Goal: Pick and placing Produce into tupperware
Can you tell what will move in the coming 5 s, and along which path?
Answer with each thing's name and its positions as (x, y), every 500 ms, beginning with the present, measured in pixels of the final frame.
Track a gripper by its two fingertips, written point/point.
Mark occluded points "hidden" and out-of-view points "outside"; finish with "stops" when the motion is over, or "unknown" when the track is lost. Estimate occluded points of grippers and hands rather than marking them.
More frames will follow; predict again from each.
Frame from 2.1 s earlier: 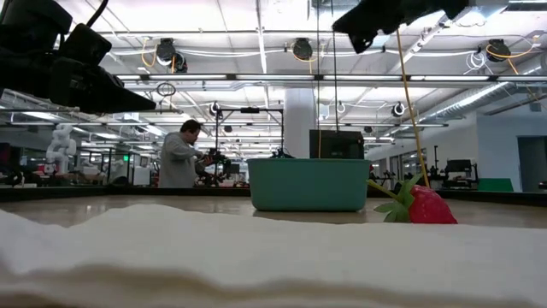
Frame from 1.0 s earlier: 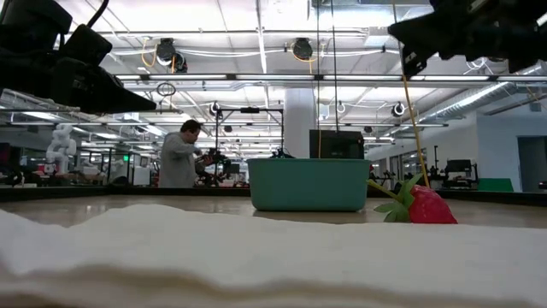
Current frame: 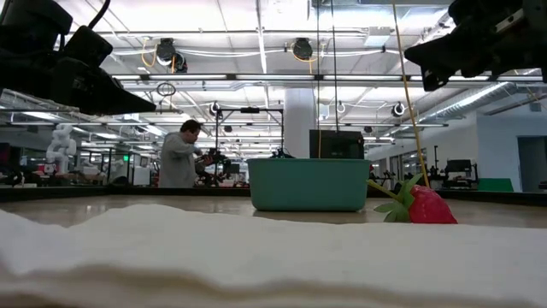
robot's right gripper: (406, 57)/(406, 57) (411, 65)/(411, 65) (417, 49)/(417, 49) (407, 33)/(407, 33) outside outside outside outside outside (389, 12)/(389, 12) (392, 51)/(392, 51)

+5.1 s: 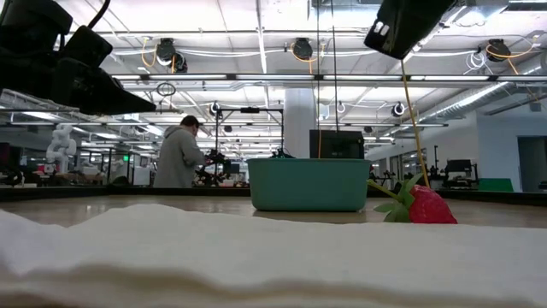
robot's right gripper: (396, 56)/(396, 56) (385, 45)/(385, 45) (385, 28)/(385, 28) (391, 20)/(385, 30) (397, 9)/(380, 40) (398, 19)/(376, 58) (400, 59)/(377, 96) (421, 82)/(390, 119) (420, 108)/(377, 143) (441, 169)/(390, 195) (441, 176)/(386, 205)

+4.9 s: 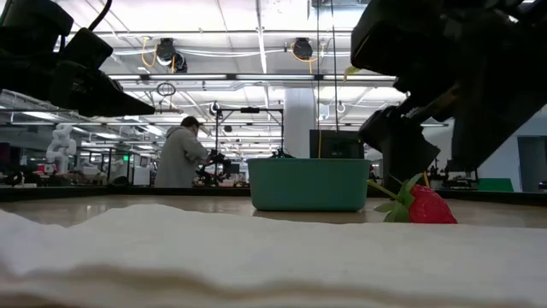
red toy strawberry: (420, 205) (420, 205) (418, 205) (416, 203) (412, 192) (399, 154) (381, 68) (375, 41) (371, 23) (351, 32) (323, 54)
robot's right gripper: (447, 170)/(389, 199) (428, 203)/(382, 219) (436, 220)/(383, 231) (430, 221)/(394, 229) (425, 198)/(395, 209) (402, 165)/(378, 178) (385, 65)/(366, 88) (377, 18)/(361, 43) (379, 4)/(365, 28) (354, 24)/(344, 43) (320, 43)/(316, 59)

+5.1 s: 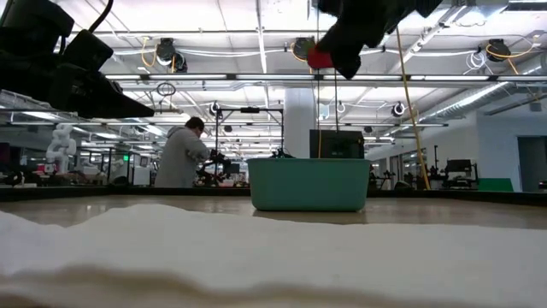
red toy strawberry: (320, 56) (309, 78) (301, 99) (303, 118) (305, 136) (306, 147) hidden hidden hidden hidden hidden
robot's right gripper: (318, 51)/(314, 65) (309, 69)/(307, 81) (299, 95)/(297, 108) (299, 120)/(296, 134) (300, 146)/(295, 154) (303, 149)/(296, 156) (299, 152)/(293, 158) (307, 170)/(299, 174) (311, 177)/(303, 182) (309, 177)/(301, 180) (313, 185)/(304, 188)

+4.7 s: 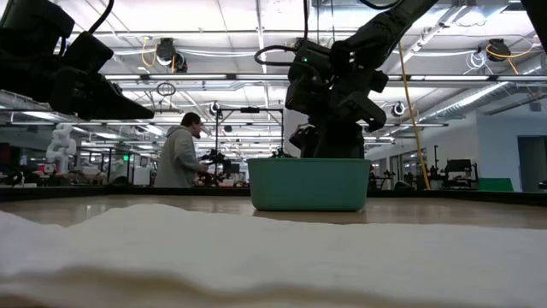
robot's left gripper: (154, 115)/(154, 115) (154, 115)/(154, 115) (154, 115)/(154, 115) (154, 115)/(154, 115) (154, 115)/(154, 115) (154, 115)/(154, 115) (154, 115)/(154, 115) (154, 115)/(154, 115) (154, 115)/(154, 115) (158, 104)/(158, 104) (160, 96)/(160, 96)
robot's right gripper: (308, 178)/(300, 181) (312, 185)/(303, 188) (315, 190)/(307, 193) (315, 191)/(307, 194) (316, 192)/(307, 195) (317, 192)/(308, 196) (314, 191)/(306, 193) (312, 171)/(305, 174) (313, 171)/(313, 172) (307, 89)/(307, 89) (354, 27)/(354, 27)

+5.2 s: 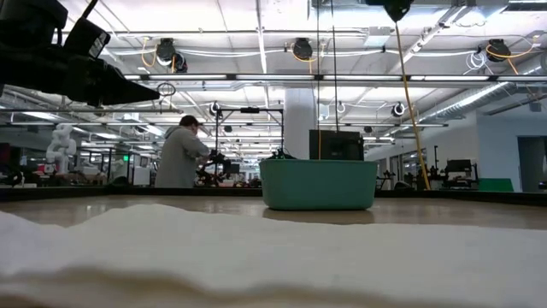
robot's left gripper: (160, 96)/(160, 96) (160, 96)/(160, 96) (159, 86)/(159, 86) (156, 74)/(156, 74) (152, 79)/(152, 79) (149, 80)/(149, 80) (153, 75)/(153, 75) (173, 96)/(173, 96) (199, 113)/(199, 113) (227, 131)/(227, 131) (227, 140)/(227, 140)
robot's right gripper: (367, 6)/(367, 6) (408, 14)/(408, 14) (431, 19)/(431, 19) (438, 23)/(438, 23) (438, 46)/(438, 46) (435, 62)/(435, 62) (424, 76)/(424, 76) (406, 112)/(406, 112) (403, 134)/(403, 134) (392, 151)/(392, 151) (381, 173)/(381, 173)

